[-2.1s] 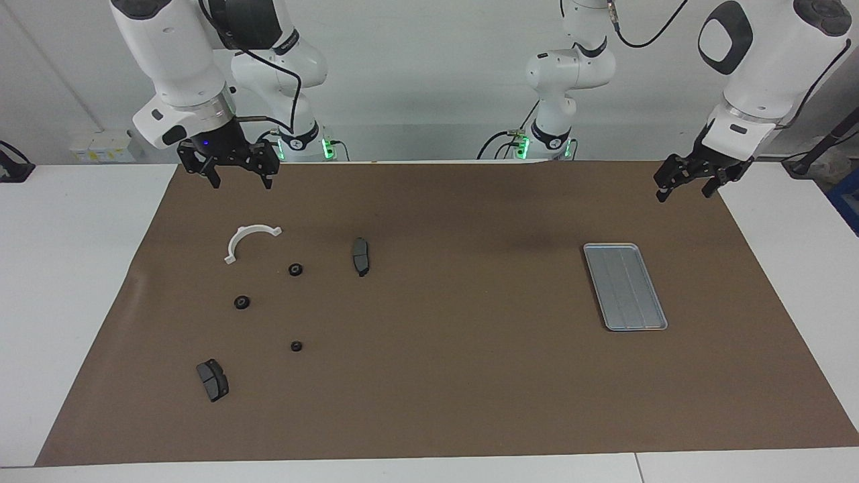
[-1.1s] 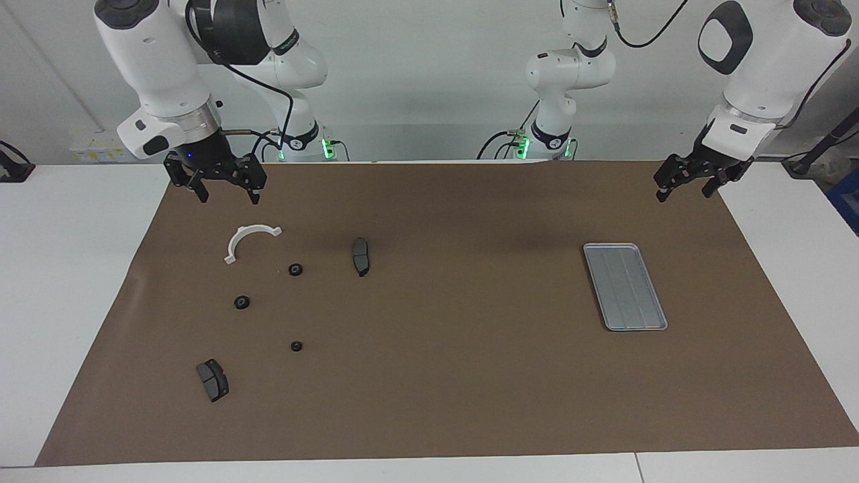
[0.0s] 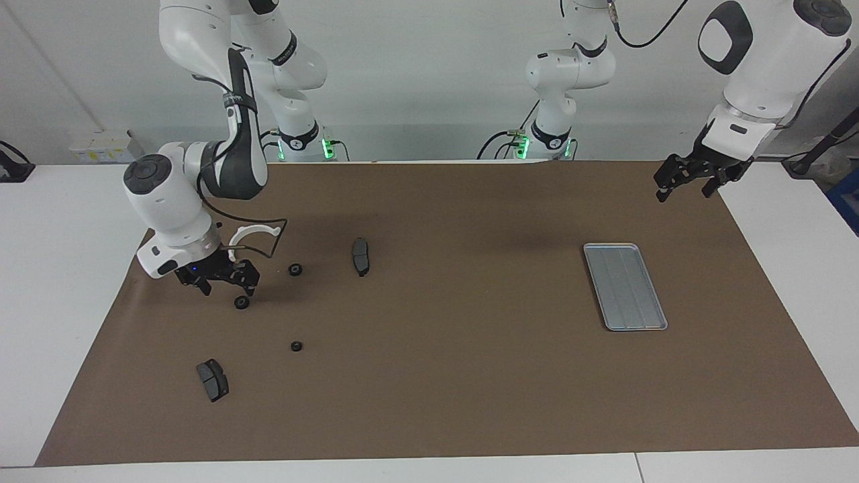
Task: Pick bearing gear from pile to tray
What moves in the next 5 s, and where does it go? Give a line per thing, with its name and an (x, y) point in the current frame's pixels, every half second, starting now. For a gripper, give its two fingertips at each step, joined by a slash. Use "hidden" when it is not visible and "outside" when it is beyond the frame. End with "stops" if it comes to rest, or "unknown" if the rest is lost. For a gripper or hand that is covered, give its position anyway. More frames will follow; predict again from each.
black bearing gear: (242, 302) (242, 302) (242, 302) (262, 302) (306, 302) (384, 301) (439, 296) (460, 284) stops
robot's left gripper: (664, 198)/(707, 193) (664, 198)/(707, 193) (664, 198)/(707, 193) (664, 198)/(707, 193) (664, 198)/(707, 193) (664, 198)/(707, 193) (664, 198)/(707, 193) (664, 198)/(707, 193) (661, 198)/(704, 194) (644, 200)/(688, 197) (554, 226)/(596, 221)
robot's right gripper: (212, 294)/(251, 295) (221, 301)/(257, 302) (235, 303)/(251, 303) (241, 304)/(255, 304) (306, 303)/(320, 303) (381, 300)/(395, 302) (436, 297)/(450, 299) (453, 283)/(466, 284) (440, 279)/(476, 283) (389, 276)/(426, 280) (315, 261)/(352, 261)

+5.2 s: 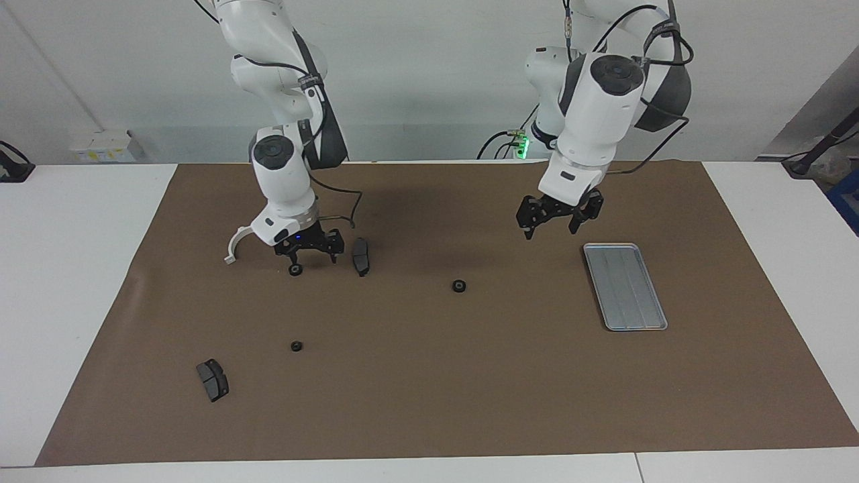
black bearing gear: (459, 286) (459, 286) (459, 286) (459, 286) (459, 286) (459, 286) (459, 286) (459, 286) (460, 286) (482, 294) (560, 304)
black bearing gear: (295, 270) (295, 270) (297, 270) (302, 271) (301, 266) (296, 262) (293, 260) (299, 261) (320, 265) (350, 273) (401, 281)
robot's left gripper: (529, 238)/(570, 232) (482, 260)/(520, 254) (468, 276)/(505, 269) (458, 291)/(493, 285) (448, 289)/(479, 285) (448, 289)/(475, 286) (445, 287)/(468, 284) (449, 287)/(465, 285) (451, 287)/(464, 285) (476, 299)/(489, 297) (581, 309)/(594, 307)
robot's right gripper: (294, 262)/(331, 261) (275, 267)/(310, 266) (287, 270)/(302, 270) (298, 272)/(311, 272) (295, 268)/(308, 268) (287, 260)/(302, 260) (285, 259)/(300, 259) (291, 261)/(305, 261) (314, 265)/(329, 265) (348, 277)/(362, 277) (412, 283)/(426, 284)

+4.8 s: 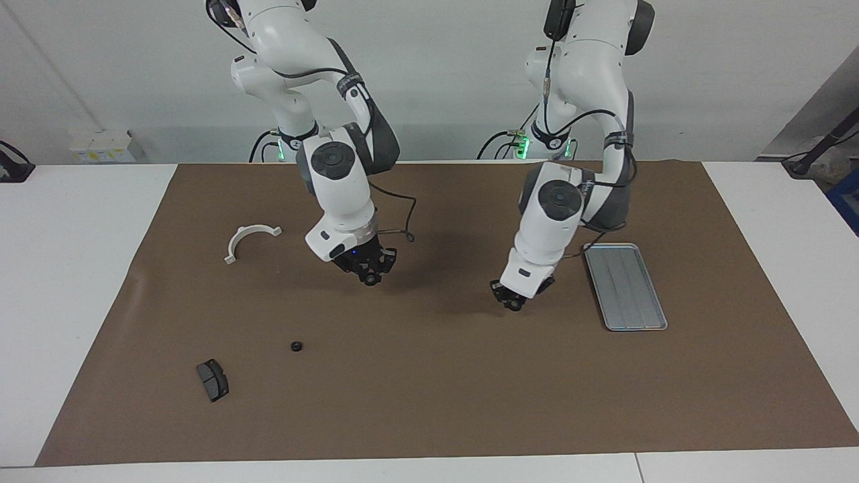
black bearing gear: (514, 305) (629, 303) (624, 300) stops
black bearing gear: (370, 279) (447, 284) (442, 288) (442, 288) (442, 288) (442, 288) (442, 288) (442, 288) (442, 288) (455, 292) (514, 302)
smaller black bearing gear: (297, 346) (297, 346) (297, 346) (297, 346) (297, 346) (297, 346) (297, 346) (299, 346) (303, 345) (310, 339) (353, 318)
robot's left gripper: (533, 308)/(547, 305) (623, 302)/(636, 301) (619, 296)/(634, 296) (597, 304)/(619, 301) (495, 293)/(514, 286) (451, 283)/(470, 279) (437, 285)/(455, 282) (432, 289)/(450, 285) (433, 291)/(448, 287) (436, 292)/(448, 288) (510, 306)/(522, 301)
robot's right gripper: (381, 281)/(395, 282) (440, 285)/(453, 287) (433, 288)/(451, 290) (402, 299)/(439, 305) (337, 327)/(375, 333) (279, 344)/(316, 347) (288, 350)/(315, 351) (292, 347)/(316, 349) (299, 348)/(309, 349) (297, 341)/(307, 342) (348, 320)/(358, 321)

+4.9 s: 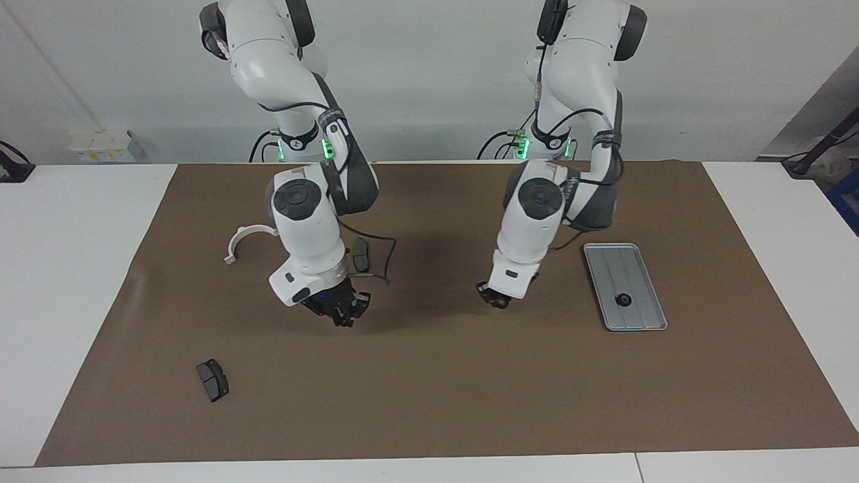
black bearing gear: (499, 302) (628, 301) (619, 270) stops
smaller black bearing gear: (344, 322) (424, 291) (444, 288) stops
robot's left gripper: (495, 304)/(507, 299) (623, 302)/(636, 299) (617, 269)/(630, 269) (608, 272)/(639, 270) (499, 283)/(527, 273) (452, 291)/(475, 285) (435, 287)/(456, 282) (437, 289)/(457, 286) (438, 295)/(457, 291) stops
robot's right gripper: (339, 323)/(349, 323) (417, 295)/(427, 295) (439, 292)/(450, 292) (414, 293)/(451, 296) (333, 284)/(372, 290) (249, 245)/(292, 252) (207, 207)/(253, 214) (211, 195)/(257, 202) stops

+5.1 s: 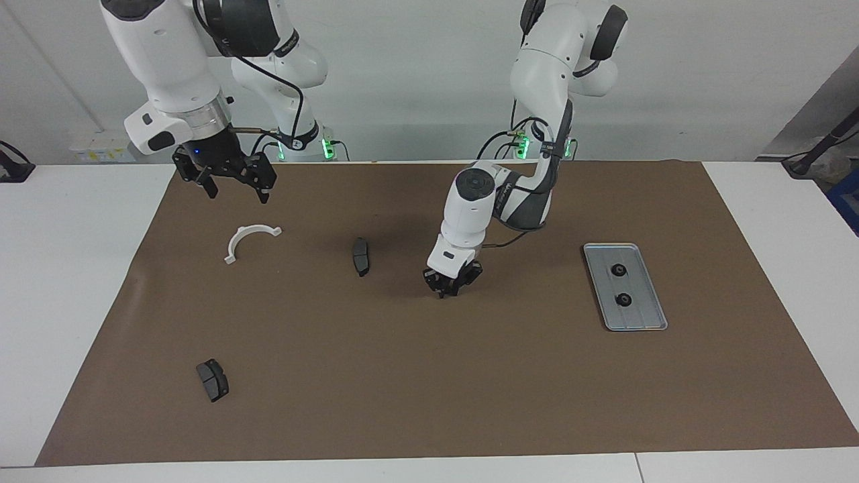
smaller black bearing gear: (446, 291) (446, 291) (449, 292) (475, 293) (551, 290) (626, 278) (641, 274) (648, 287) (654, 300) stops
robot's left gripper: (440, 297)/(453, 294) (442, 296)/(451, 295) (443, 296)/(451, 295) (453, 297)/(461, 295) (552, 295)/(561, 293) (632, 280)/(640, 280) (635, 267)/(643, 268) (634, 267)/(651, 269) (632, 275)/(651, 276) (630, 266)/(670, 265) (639, 255)/(682, 254)

